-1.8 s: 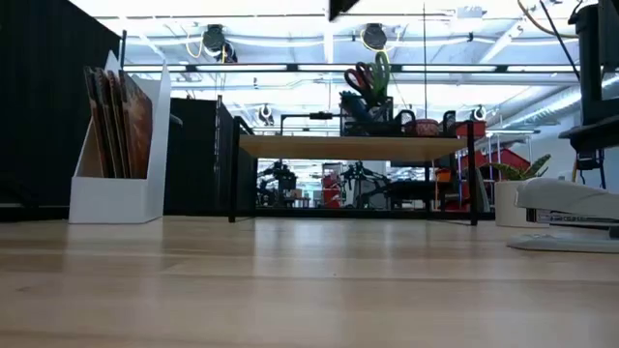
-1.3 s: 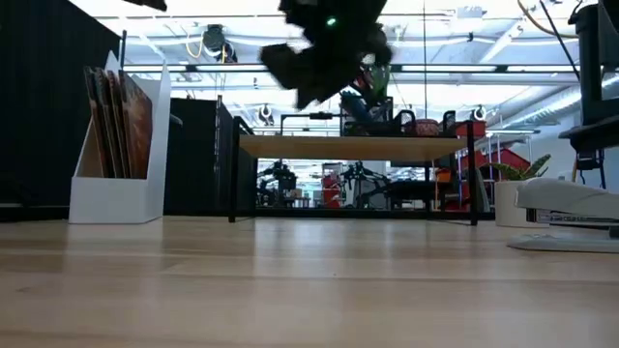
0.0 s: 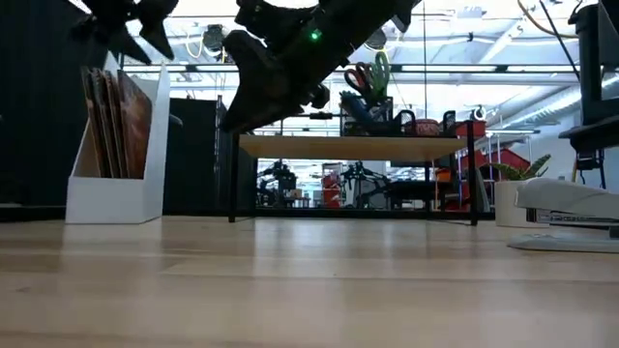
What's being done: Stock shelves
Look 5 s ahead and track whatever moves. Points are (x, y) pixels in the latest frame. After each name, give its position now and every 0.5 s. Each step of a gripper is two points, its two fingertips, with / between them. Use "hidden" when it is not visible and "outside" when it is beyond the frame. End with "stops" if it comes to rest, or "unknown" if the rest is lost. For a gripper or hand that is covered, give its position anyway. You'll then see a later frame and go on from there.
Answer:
white magazine holder with books: (118, 147) (118, 147) (118, 147) (118, 147) (118, 147) (118, 147) (118, 147) (114, 147) (105, 145) (118, 135) (137, 118)
left gripper: (150, 63)/(173, 58) (143, 47)/(166, 44) (130, 47)/(152, 43) (118, 51)/(139, 46) (118, 52)/(136, 47) (114, 57)/(131, 53) (101, 78)/(122, 77) (101, 88)/(126, 87) (108, 79)/(129, 84) (119, 68)/(136, 69) (132, 54)/(147, 53)
right gripper: (221, 129)/(229, 131) (222, 130)/(230, 133) (220, 128)/(228, 130) (217, 127)/(225, 130) (216, 136)/(224, 139) (216, 144)/(223, 147) (216, 144)/(223, 147) (216, 144)/(223, 147) (219, 146)/(226, 149) (231, 156)/(238, 159) (244, 152)/(251, 154)

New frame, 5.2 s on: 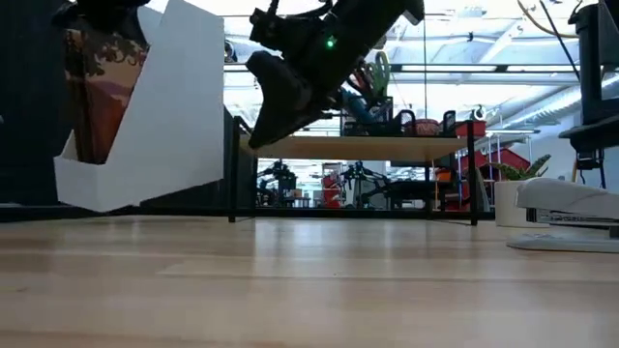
white magazine holder with books: (143, 110) (141, 98) (138, 86) (135, 74) (136, 63) (137, 52) (138, 41) (140, 31) (167, 23) (210, 26) (232, 34)
right gripper: (249, 145)/(255, 148) (234, 167)/(242, 169) (219, 189)/(228, 190) (204, 212)/(215, 211) (161, 191)/(177, 189) (128, 169)/(149, 166) (112, 146)/(136, 142) (96, 123)/(123, 118) (132, 109)/(149, 107) (199, 109)/(207, 109) (243, 98)/(249, 98)

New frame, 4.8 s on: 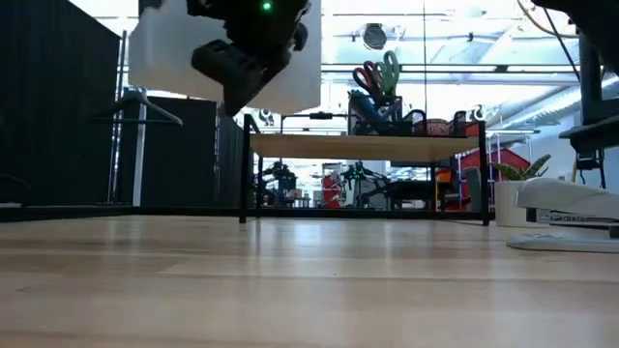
white magazine holder with books: (228, 31) (238, 38) (248, 45) (265, 49) (282, 62) (279, 62) (279, 65) stops
right gripper: (225, 114)/(232, 115) (269, 73)/(275, 73) (312, 31)/(317, 32) outside outside outside outside outside outside outside outside

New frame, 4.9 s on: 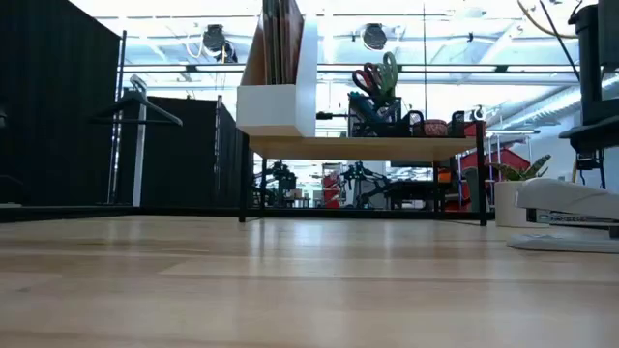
left gripper: outside outside (196, 13)/(199, 10) (187, 16)/(191, 12) (182, 19)/(190, 14) (182, 19)/(190, 14) (182, 19)/(190, 13) (183, 18)/(191, 13) (185, 17)/(193, 11) (194, 9)/(198, 6) (251, 18)/(252, 17)
right gripper: outside outside (281, 61)/(286, 65) (273, 99)/(277, 103) (275, 114)/(279, 118) (279, 121)/(283, 124) (287, 112)/(291, 116) (296, 99)/(300, 103) (381, 76)/(386, 80) (505, 80)/(511, 83) outside

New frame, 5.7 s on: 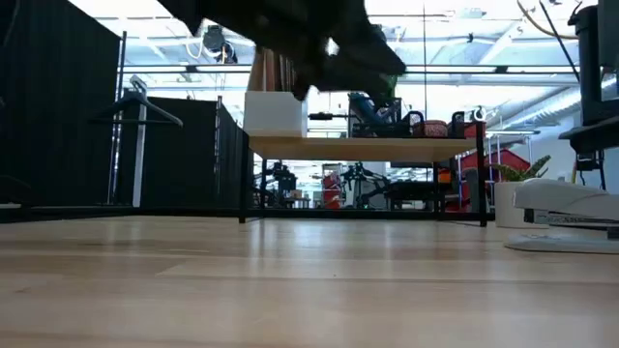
white stapler: (574, 216) (572, 216) (582, 218) (585, 219) (585, 219) (585, 219) (578, 219) (520, 154) (429, 47) (381, 69) (355, 67)
left gripper: (404, 71)/(390, 74) (493, 158)/(479, 162) (547, 189)/(521, 198) (519, 112)/(442, 145) (541, 57)/(389, 103) (539, 120)/(399, 121) (560, 196)/(492, 190) (525, 155)/(496, 158) (450, 53)/(418, 52) (395, 70)/(369, 70) (367, 66)/(344, 66)
right gripper: outside outside outside outside outside outside outside outside outside (566, 180)/(573, 188) (552, 176)/(559, 186)

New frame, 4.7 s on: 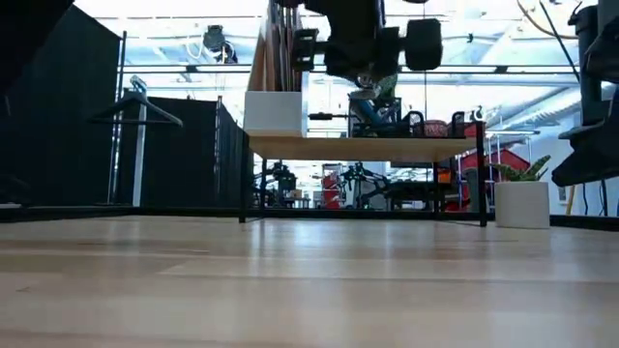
white stapler: (366, 80) (347, 58) (329, 107) (326, 120) (327, 121) (329, 122) (329, 122) (329, 122) (329, 122) (327, 122) (320, 122)
left gripper: (378, 80)/(355, 80) (360, 57)/(338, 57) (340, 107)/(318, 106) (337, 119)/(315, 119) (348, 120)/(316, 115) (358, 108)/(328, 98) outside (222, 34)/(215, 32) (225, 52)/(218, 52) (230, 61)/(222, 63) (230, 61)/(222, 63)
right gripper: (552, 176)/(559, 186) (552, 176)/(559, 186) (554, 175)/(561, 185) (552, 175)/(559, 184) (556, 195)/(564, 203) (545, 191)/(553, 199) (476, 165)/(483, 170) (398, 140)/(406, 143) (358, 131)/(366, 133) (340, 132)/(350, 137) (329, 132)/(339, 139)

